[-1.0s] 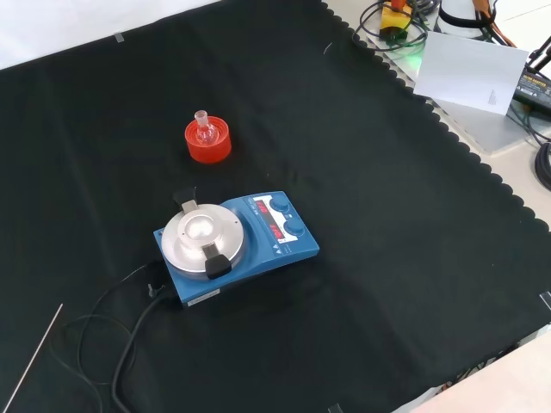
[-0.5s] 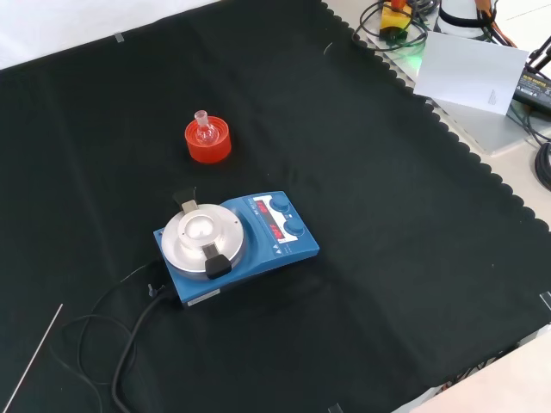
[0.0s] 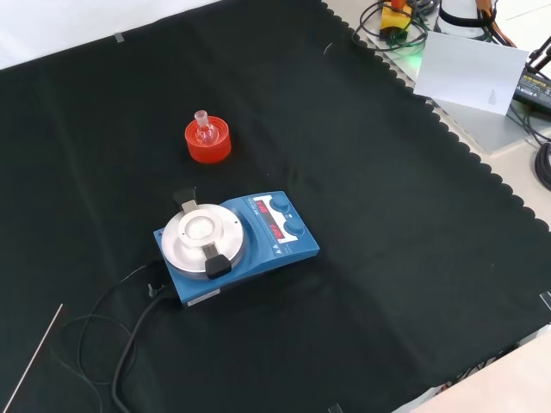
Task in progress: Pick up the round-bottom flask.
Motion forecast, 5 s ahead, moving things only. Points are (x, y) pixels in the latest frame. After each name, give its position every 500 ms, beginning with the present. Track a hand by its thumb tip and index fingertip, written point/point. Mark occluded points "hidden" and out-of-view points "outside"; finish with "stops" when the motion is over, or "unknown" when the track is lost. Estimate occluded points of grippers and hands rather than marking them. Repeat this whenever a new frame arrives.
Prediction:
white five-fingered robot hand: outside outside outside outside outside outside (224, 44)/(182, 33) (224, 58)/(183, 47) (225, 75)/(185, 65) (224, 88)/(185, 80) (222, 98)/(183, 91)

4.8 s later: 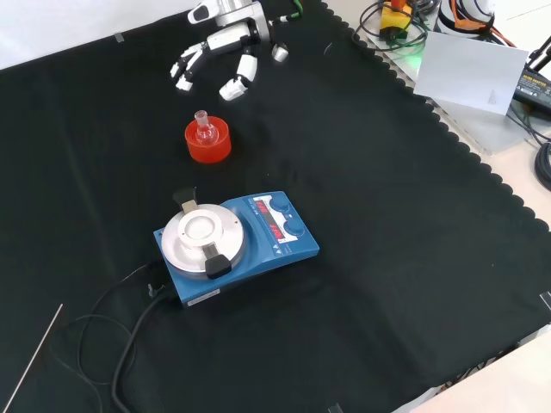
white five-fingered robot hand: (223, 95)/(184, 88) (219, 103)/(180, 96) (217, 108)/(178, 101) (217, 114)/(179, 109) (213, 116)/(176, 112) (212, 119)/(176, 116) (212, 123)/(178, 120) (211, 123)/(184, 122) (208, 120)/(189, 120) stops

